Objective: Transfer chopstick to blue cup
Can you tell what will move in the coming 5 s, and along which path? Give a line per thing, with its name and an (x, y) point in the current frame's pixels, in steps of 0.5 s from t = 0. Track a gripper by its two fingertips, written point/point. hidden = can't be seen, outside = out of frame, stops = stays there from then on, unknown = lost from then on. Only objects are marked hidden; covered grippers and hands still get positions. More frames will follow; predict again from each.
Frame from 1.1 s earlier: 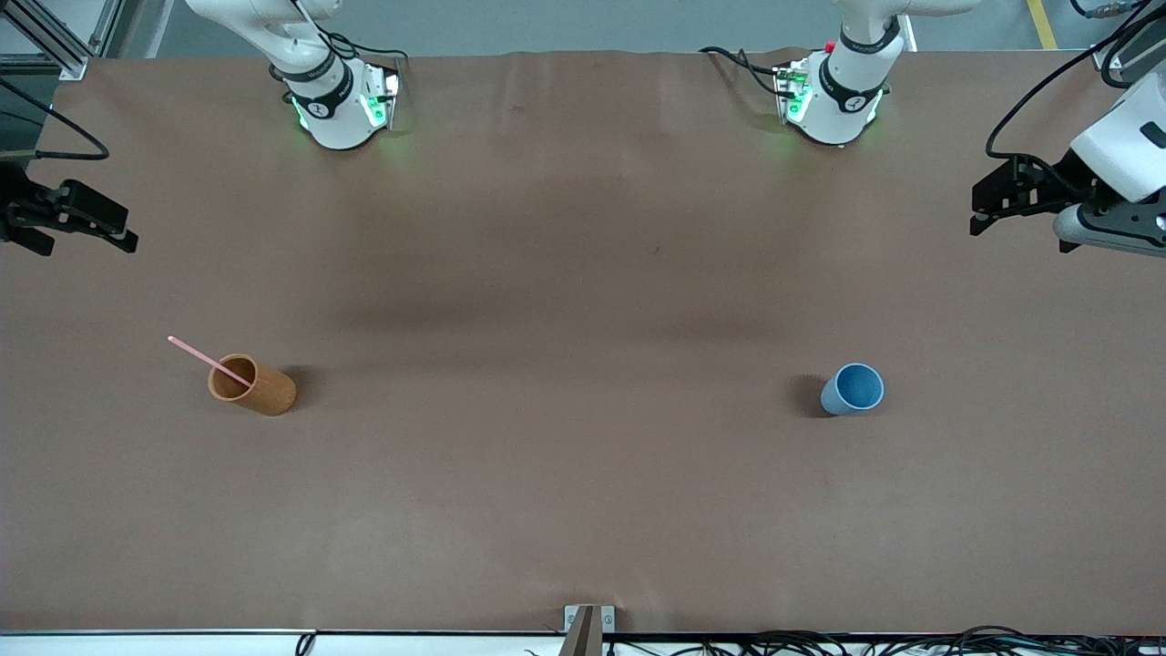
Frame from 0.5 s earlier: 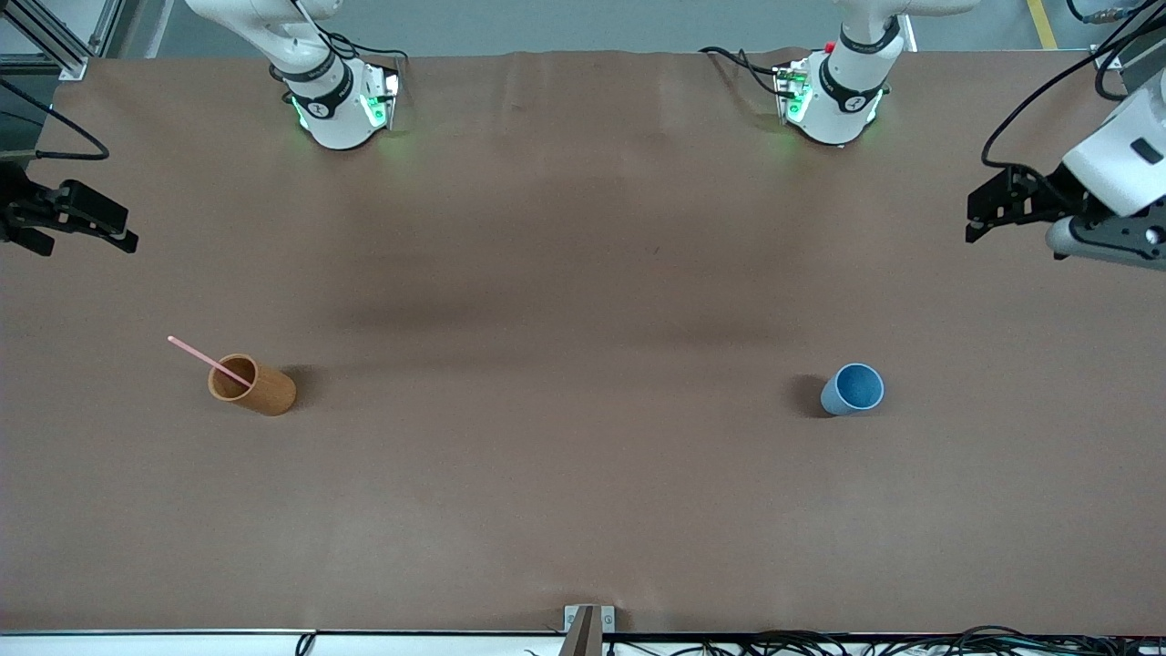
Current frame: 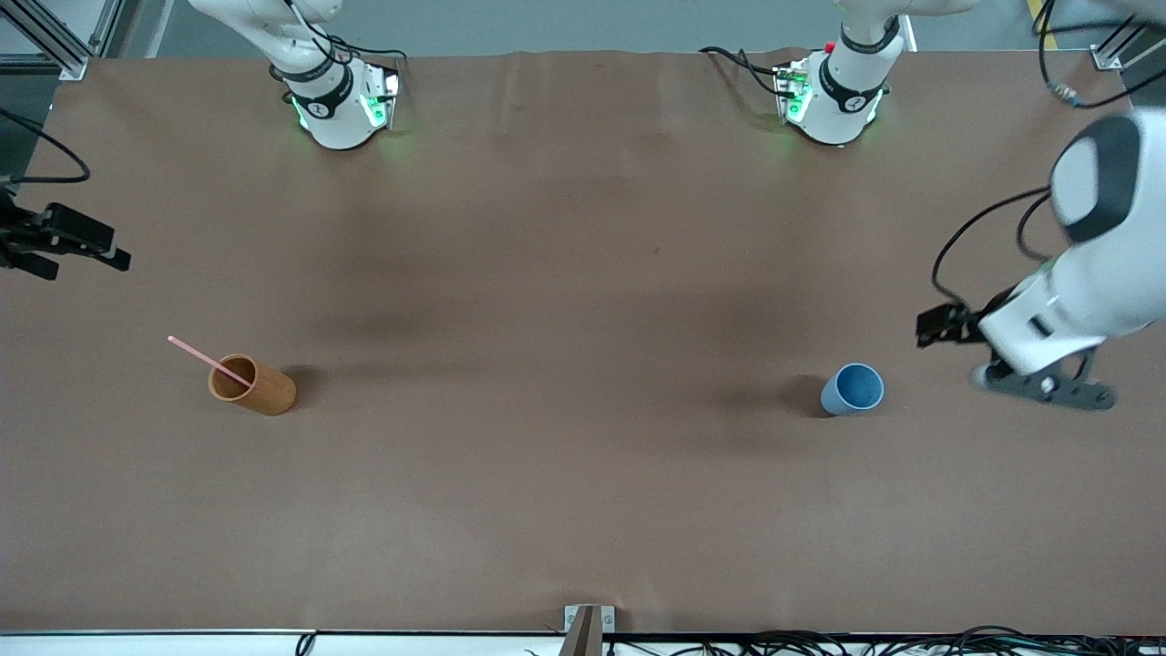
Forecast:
pink chopstick: (224, 368) (224, 368) (224, 368) (224, 368) (221, 368) (206, 359) (236, 342) (266, 324) (314, 311) (418, 299) (545, 293)
blue cup: (851, 390) (851, 390) (851, 390) (850, 390) (837, 393) (716, 359) (671, 357) (627, 356) (612, 357) stops
robot's left gripper: (922, 343)/(989, 356) (863, 385)/(917, 396) (852, 386)/(903, 396) (859, 393)/(876, 396) (858, 399)/(860, 399) (731, 356)/(734, 356) (653, 327)/(656, 327) (627, 343)/(629, 342) (620, 353)/(637, 348) (659, 368)/(713, 354) (808, 353)/(874, 353)
robot's right gripper: (59, 273)/(126, 265) (69, 304)/(119, 298) (147, 341)/(172, 339) (169, 353)/(186, 351) (175, 347)/(178, 347) (154, 338)/(157, 337) (98, 307)/(104, 306) (192, 279)/(200, 279) (282, 255)/(290, 256) (400, 240)/(408, 241) (541, 236)/(548, 237)

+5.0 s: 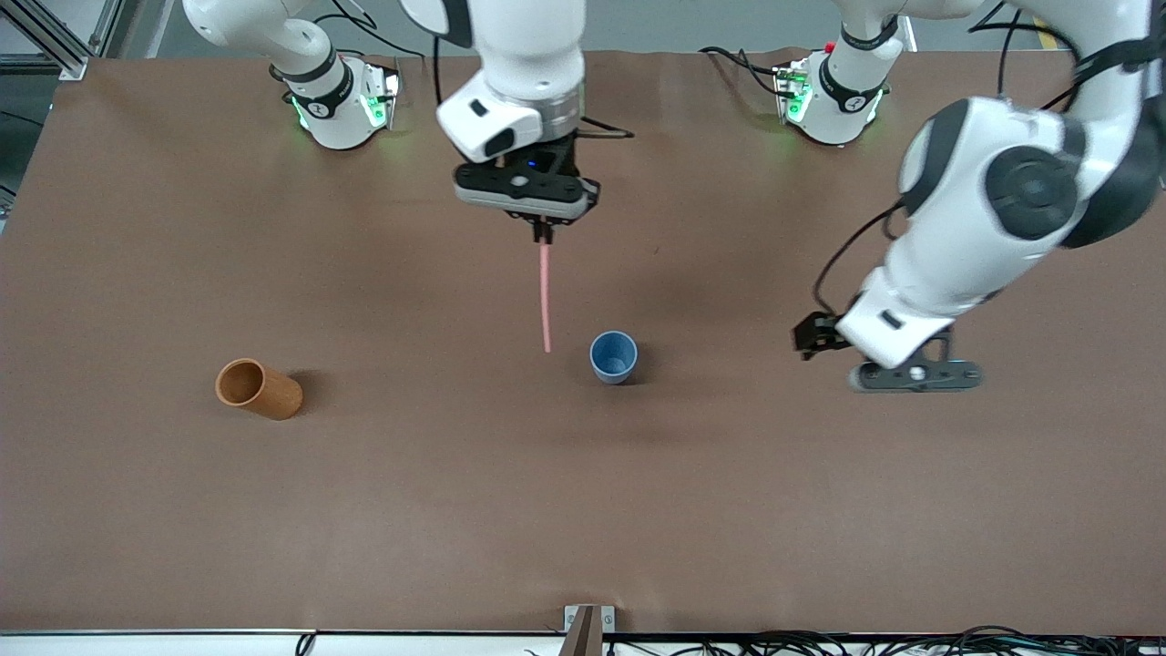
pink chopstick: (545, 293) (602, 292) (617, 301) (606, 324) (587, 347) stops
robot's left gripper: (806, 354)/(872, 353) (945, 287)/(1022, 297) (960, 237)/(1041, 248) (958, 239)/(1038, 251) (970, 241)/(1051, 252) (970, 243)/(1050, 253) (970, 243)/(1050, 254) (971, 243)/(1051, 253) (974, 241)/(1055, 252) stops
robot's right gripper: (540, 236)/(547, 237) (602, 239)/(609, 239) (621, 250)/(628, 251) (617, 263)/(629, 264) (605, 272)/(621, 274) (423, 259)/(489, 268) (220, 253)/(292, 259) (93, 217)/(163, 228) (78, 192)/(150, 199) (28, 211)/(111, 216) (18, 225)/(102, 229)

